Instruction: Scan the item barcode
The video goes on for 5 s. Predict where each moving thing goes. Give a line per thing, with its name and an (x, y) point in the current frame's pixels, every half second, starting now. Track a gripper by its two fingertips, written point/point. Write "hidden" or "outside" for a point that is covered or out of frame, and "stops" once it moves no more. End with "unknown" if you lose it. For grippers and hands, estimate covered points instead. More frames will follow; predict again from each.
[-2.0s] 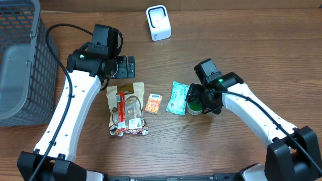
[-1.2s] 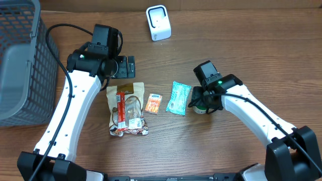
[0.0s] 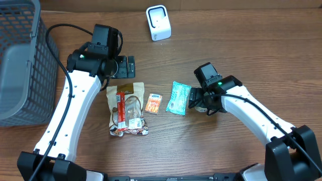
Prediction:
robot's right gripper: (194, 100)/(216, 104) (193, 101)/(215, 105) (193, 101)/(215, 104) (193, 102)/(214, 105) (195, 103)/(212, 103) (194, 104)/(215, 104) (194, 98)/(212, 102) (195, 100)/(210, 101) (192, 100)/(212, 101) (197, 104)/(211, 103) (188, 59)/(206, 58)

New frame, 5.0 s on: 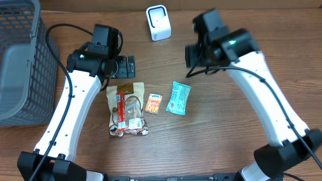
small jar with green lid: hidden (170, 8) (161, 5) (155, 5) (157, 6) (156, 6) (179, 19) (219, 40) (252, 68) (256, 81) (255, 83)
robot's right gripper: (188, 59)/(206, 58) (172, 24)/(190, 21) (152, 7)/(167, 4) (148, 7)/(161, 4) (152, 5)/(165, 4) (150, 6)/(163, 4) (154, 7)/(167, 5) (201, 16)/(217, 19) (250, 64)/(263, 72) (252, 78)/(264, 87) (252, 68)/(272, 83)

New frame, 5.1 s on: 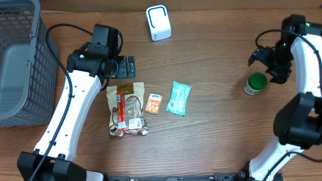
teal packet: (179, 98) (180, 98) (182, 97) (185, 97) (187, 98) stops
robot's left gripper: (105, 68)/(131, 68) (104, 68)/(131, 68) (104, 68)/(131, 68) (104, 68)/(131, 68) (104, 68)/(131, 68) (104, 68)/(131, 68) (104, 68)/(131, 68) (104, 68)/(131, 68) (104, 68)/(131, 68) (105, 66)/(131, 66) (129, 63)/(153, 61)
robot's right gripper: (249, 65)/(270, 79) (202, 78)/(216, 80) (183, 92)/(196, 92) (197, 94)/(211, 97) (200, 79)/(221, 86) (199, 76)/(220, 82) (197, 81)/(217, 87) (184, 86)/(203, 89) (185, 90)/(203, 93) (192, 83)/(210, 88) (198, 85)/(216, 90)

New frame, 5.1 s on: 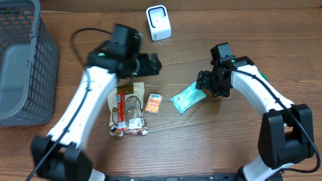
teal packet: (188, 98) (188, 98) (188, 98) (187, 98) (186, 99) (186, 99) (185, 99) (190, 83) (196, 67) (185, 43) (170, 16)
robot's left gripper: (141, 69)/(160, 68) (177, 91)/(177, 91) (176, 93)/(177, 93) (176, 94)/(177, 94) (175, 95)/(176, 95) (170, 87)/(170, 87) (120, 44)/(125, 44) (87, 46)/(98, 43) (65, 49)/(91, 44) stops
robot's right gripper: (198, 85)/(216, 90) (200, 87)/(218, 91) (196, 90)/(213, 94) (190, 91)/(202, 94) (192, 96)/(194, 96) (192, 96)/(194, 96) (192, 95)/(193, 95) (197, 79)/(198, 79) (204, 65)/(205, 64) (185, 12)/(187, 11) (172, 1)/(172, 0)

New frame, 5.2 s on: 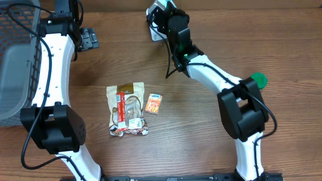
teal packet: (164, 6) (161, 10) (159, 14) (157, 18) (155, 19) (154, 15) (156, 14) (158, 14) hidden (218, 79) (215, 84)
robot's right gripper: (169, 5)/(169, 4) (165, 8)/(166, 8) (163, 16)/(163, 15) (160, 21)/(161, 20) (158, 15)/(159, 14) (163, 13)/(163, 13) (163, 16)/(164, 15) (165, 14)/(166, 14) (185, 15)/(186, 14) (218, 70)/(219, 69) (218, 77)/(227, 73)

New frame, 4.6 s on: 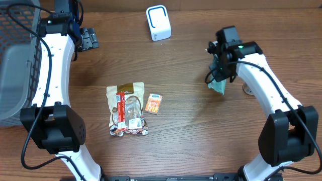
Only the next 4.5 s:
teal packet: (218, 79) (215, 85) (211, 90) (209, 94) (221, 90) (228, 87) stops
robot's right gripper: (222, 73)/(223, 72) (217, 75)/(228, 70) (203, 70)/(211, 71) (193, 87)/(200, 88) (209, 90)/(217, 91) (211, 89)/(221, 91) (190, 77)/(200, 80) (159, 84)/(179, 87) (151, 92)/(166, 94) (158, 98)/(165, 99)

